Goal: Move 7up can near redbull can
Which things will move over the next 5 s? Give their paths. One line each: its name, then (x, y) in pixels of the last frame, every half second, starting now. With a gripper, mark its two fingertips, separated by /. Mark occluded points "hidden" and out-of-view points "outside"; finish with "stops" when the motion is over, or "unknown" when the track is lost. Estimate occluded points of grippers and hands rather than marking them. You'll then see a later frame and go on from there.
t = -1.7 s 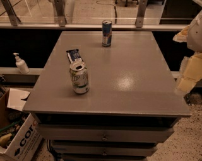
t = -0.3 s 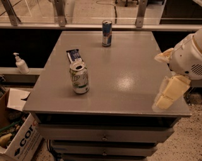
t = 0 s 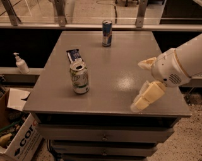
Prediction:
white and green 7up can: (80, 78) (80, 78) (80, 78) (80, 78) (80, 78) (80, 78) (80, 78) (80, 78) (83, 77) (93, 72) (106, 64)
robot gripper: (134, 109)/(139, 64) (129, 104)/(136, 61) (120, 101)/(130, 59) (110, 99)/(123, 59) (100, 97)/(116, 58) (87, 97)/(103, 60) (77, 97)/(93, 61) (69, 95)/(85, 63) (71, 87)/(85, 65) (83, 77)/(93, 63) (96, 68)/(107, 56)

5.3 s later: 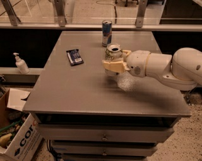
white and green 7up can: (113, 60) (119, 53) (126, 47) (130, 38) (127, 35) (123, 36) (118, 38) (116, 38) stops
robot gripper: (104, 63)/(114, 52) (110, 57)/(121, 46) (117, 51)/(127, 41) (121, 40)/(131, 32) (119, 36)/(129, 30) (115, 36)/(124, 31) (110, 37)/(119, 33) (108, 37)/(117, 33) (108, 37)/(117, 33) (104, 41)/(116, 33) (103, 44)/(119, 32)

